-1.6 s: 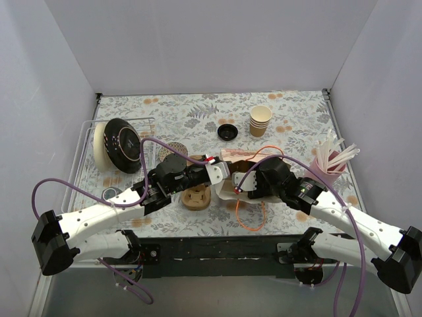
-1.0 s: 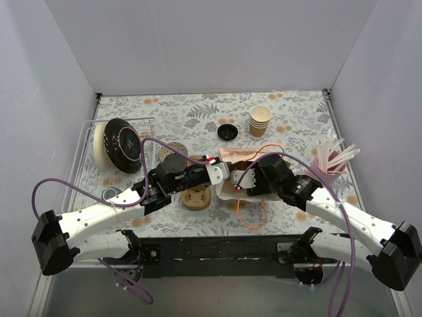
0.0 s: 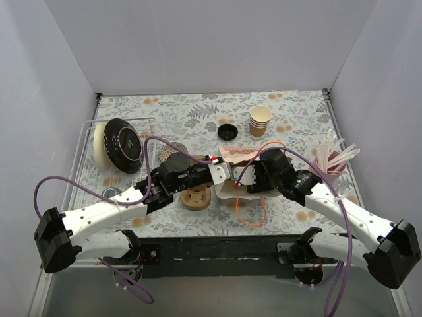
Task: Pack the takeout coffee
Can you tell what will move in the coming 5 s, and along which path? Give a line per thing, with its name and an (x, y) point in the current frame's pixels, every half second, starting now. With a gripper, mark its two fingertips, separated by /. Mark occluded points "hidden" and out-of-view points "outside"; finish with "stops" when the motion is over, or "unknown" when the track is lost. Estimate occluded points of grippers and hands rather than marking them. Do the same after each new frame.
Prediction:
paper bag with orange handles: (251, 173) (252, 173) (252, 172) (253, 172) (253, 171) (253, 171) (253, 170) (256, 170) (258, 169) (260, 169) (262, 168)
robot's left gripper: (233, 164)/(234, 165) (233, 164)/(234, 165) (234, 163)/(235, 165) (235, 164)/(235, 166) (235, 164)/(236, 166) (235, 164)/(235, 165) (234, 163)/(235, 164) (239, 159)/(239, 160) (244, 154)/(245, 156) stops
robot's right gripper: (259, 176)/(259, 159) (260, 177)/(260, 159) (260, 178)/(259, 160) (258, 175)/(258, 158) (258, 174)/(258, 157) (257, 173)/(258, 156) (256, 171)/(258, 155) (261, 177)/(263, 155) (264, 176)/(266, 154) stops

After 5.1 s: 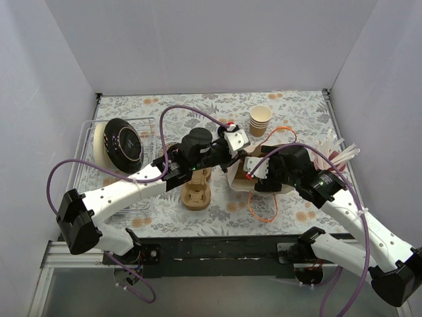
paper bag with orange handles: (262, 168) (261, 164) (261, 157) (256, 152) (253, 146) (251, 140) stops
coffee cup with black lid: hidden hidden hidden (260, 153) (260, 148) (257, 140) stops
robot's left gripper: (246, 153)/(247, 154) (243, 149)/(244, 150) (244, 146)/(245, 147) (243, 138)/(244, 138) (238, 128)/(243, 132) (231, 123)/(243, 132) (224, 115)/(245, 129) (216, 106)/(239, 118) (202, 113)/(225, 129) (198, 121)/(220, 137) (196, 120)/(219, 136)
robot's right gripper: (265, 176)/(269, 153) (262, 168)/(270, 145) (258, 159)/(270, 137) (254, 142)/(273, 122) (258, 126)/(282, 112) (266, 117)/(292, 108) (280, 115)/(307, 114) (326, 122)/(344, 127) (336, 154)/(350, 158) (342, 170)/(352, 174) (339, 169)/(347, 172)

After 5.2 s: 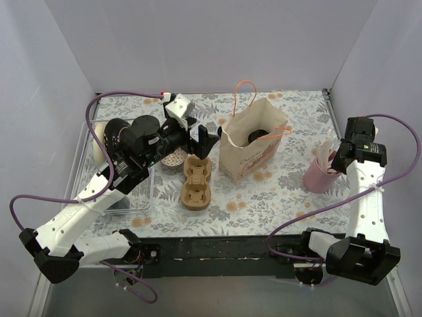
white wrapped straw: (337, 160) (338, 159) (340, 157) (347, 152) (368, 148) (349, 117) (296, 101) (280, 108) (266, 124) (250, 135) hidden
robot's right gripper: (340, 170)/(344, 171) (347, 164)/(347, 164) (359, 157)/(359, 157) (361, 158)/(361, 158) (376, 157)/(376, 157) (368, 131)/(368, 131) (316, 100)/(316, 100) (301, 112)/(301, 112) (282, 124)/(282, 124) (252, 131)/(256, 129) (245, 128)/(269, 124)

